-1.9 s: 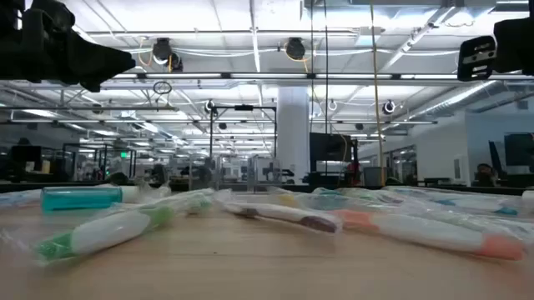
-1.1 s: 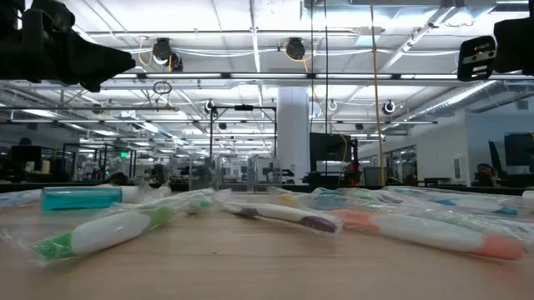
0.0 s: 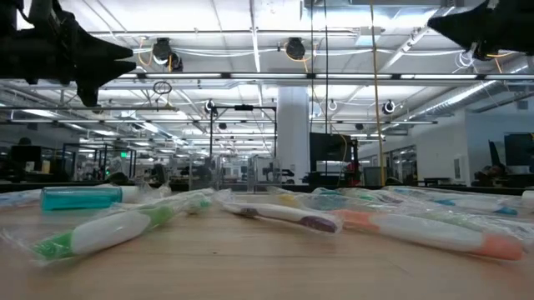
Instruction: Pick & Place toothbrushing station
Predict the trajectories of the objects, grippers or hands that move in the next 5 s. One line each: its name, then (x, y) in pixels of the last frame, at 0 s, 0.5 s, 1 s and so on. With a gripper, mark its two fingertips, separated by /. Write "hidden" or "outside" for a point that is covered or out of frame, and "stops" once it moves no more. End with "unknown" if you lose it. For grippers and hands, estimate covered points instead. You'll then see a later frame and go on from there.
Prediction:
wrapped pink and white toothbrush: (93, 191) (93, 191) (93, 191) (93, 191) (93, 191) (87, 184) (156, 122) (184, 83) (208, 99) (212, 120) (200, 136)
clear plastic organizer: (234, 173) (234, 173) (234, 173) (234, 173) (234, 173) (234, 173) (234, 173) (234, 173) (234, 173) (228, 173) (218, 173)
robot's left gripper: (137, 64)/(134, 53) (133, 74)/(136, 64) (103, 161)/(113, 157) (108, 183)/(120, 179) (97, 198)/(108, 197) (133, 183)/(135, 183) (201, 87)/(202, 85) (198, 36)/(199, 34) (227, 56)/(228, 55) (232, 98)/(234, 98) (213, 103)/(217, 103)
robot's right gripper: (426, 28)/(426, 28) (398, 52)/(398, 52) (380, 90)/(380, 90) (379, 105)/(379, 105) (391, 126)/(391, 126) (398, 133)/(398, 133) (398, 132)/(398, 132) (397, 129)/(397, 129) stops

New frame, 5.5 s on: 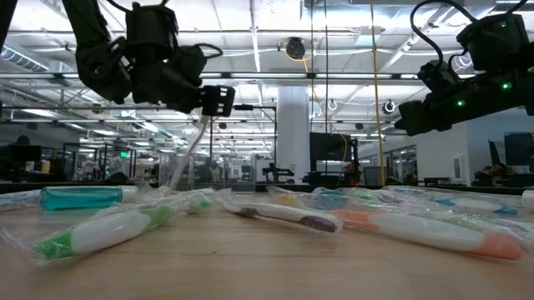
teal mouthwash bottle: (88, 197) (88, 197) (88, 197) (88, 197) (86, 197) (86, 197) (86, 197) (86, 197) (97, 197) (108, 197) (111, 197)
robot's left gripper: (201, 101)/(217, 104) (165, 53)/(183, 60) (168, 5)/(186, 4) outside (155, 178)/(163, 164) (155, 163)/(163, 156) (85, 171)/(65, 176) (110, 175)/(76, 184) (110, 198)/(78, 208) (139, 142)/(126, 147) (134, 173)/(151, 174)
robot's right gripper: (399, 127)/(399, 127) (399, 126)/(399, 126) (398, 128)/(399, 128) (392, 129)/(392, 129) (391, 123)/(391, 123) (390, 115)/(390, 115) stops

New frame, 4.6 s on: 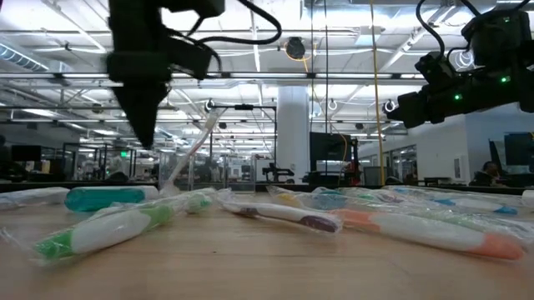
wrapped pink and white toothbrush: (190, 152) (190, 152) (190, 152) (190, 152) (190, 152) (190, 153) (186, 153) (182, 153) (179, 153) (178, 153) (171, 153)
teal mouthwash bottle: (110, 197) (111, 197) (114, 198) (153, 159) (201, 111) (238, 75) (229, 94) (221, 112) (215, 128) (217, 130) (210, 126)
clear plastic organizer: (207, 173) (207, 173) (207, 173) (207, 173) (207, 173) (206, 173) (203, 173) (199, 173) (196, 173) (194, 173) (187, 173)
robot's left gripper: (148, 144)/(149, 147) (136, 176)/(154, 177) (128, 209)/(144, 215) (148, 204)/(155, 205) (209, 84)/(216, 82) (234, 76)/(243, 76) (229, 122)/(239, 123) (223, 95)/(233, 96) (212, 114)/(221, 115) (212, 122)/(221, 123) (207, 108)/(217, 110)

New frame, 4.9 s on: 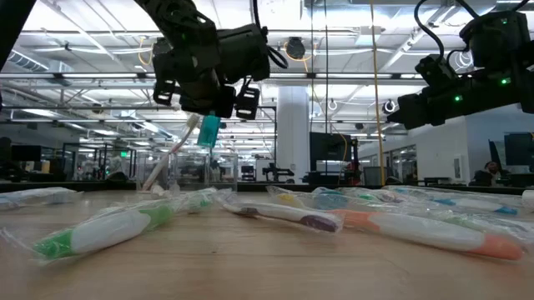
teal mouthwash bottle: (210, 125) (208, 131) (204, 143) (200, 156) (197, 164) (195, 166) (194, 168) (191, 169) (187, 169) stops
robot's left gripper: (209, 109)/(219, 111) (205, 121)/(215, 122) (201, 116)/(211, 118) (198, 136)/(208, 138) (197, 151)/(206, 154) (194, 151)/(209, 157) (193, 149)/(209, 154) (194, 129)/(210, 133) (196, 141)/(210, 145) (189, 119)/(203, 121) (162, 130)/(177, 135)

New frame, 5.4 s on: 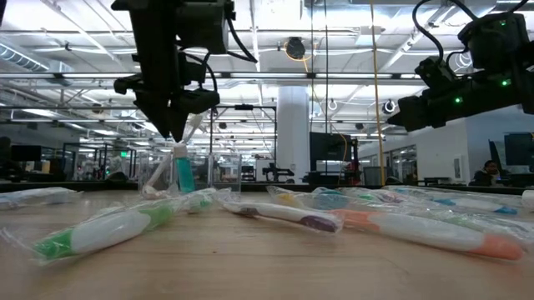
robot's left gripper: (166, 136)/(176, 140) (171, 139)/(171, 140) (172, 141)/(172, 141) (172, 141)/(172, 142) (175, 150)/(175, 150) (179, 149)/(179, 149) (189, 150)/(189, 151) (189, 118)/(189, 118) (185, 81)/(185, 81) (180, 68)/(181, 68) (178, 72)/(178, 72)
robot's right gripper: (392, 123)/(392, 123) (392, 123)/(392, 123) (392, 123)/(392, 123) (392, 123)/(392, 123) (392, 123)/(392, 123) (392, 123)/(392, 123) (392, 123)/(392, 123) (387, 121)/(388, 121) (371, 100)/(373, 101) (343, 98)/(344, 99) (388, 159)/(392, 160)

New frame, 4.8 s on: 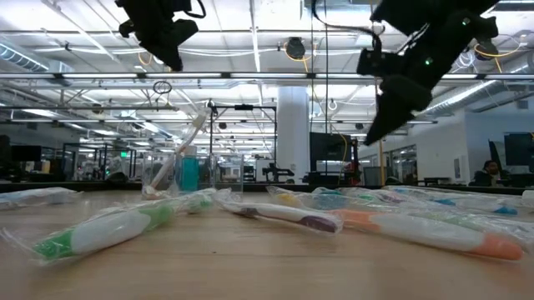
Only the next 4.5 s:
wrapped blue and white toothbrush: (453, 202) (453, 202) (450, 201) (421, 176) (353, 108) (305, 89) (275, 117) (245, 145) (233, 156) (233, 157)
robot's left gripper: (179, 70)/(180, 70) (176, 74)/(177, 74) (174, 77)/(174, 77) (174, 77)/(174, 77) (176, 76)/(177, 76) (181, 73)/(181, 73) (183, 72)/(184, 72) (185, 73)/(185, 74) (189, 77)/(189, 78) (190, 78)/(190, 78)
robot's right gripper: (368, 143)/(370, 142) (411, 177)/(417, 179) (417, 201)/(420, 202) (400, 182)/(401, 182) (329, 70)/(329, 70) (286, 66)/(286, 66) (243, 94)/(243, 94) (236, 124)/(236, 124) (237, 141)/(237, 141) (236, 142)/(239, 143)

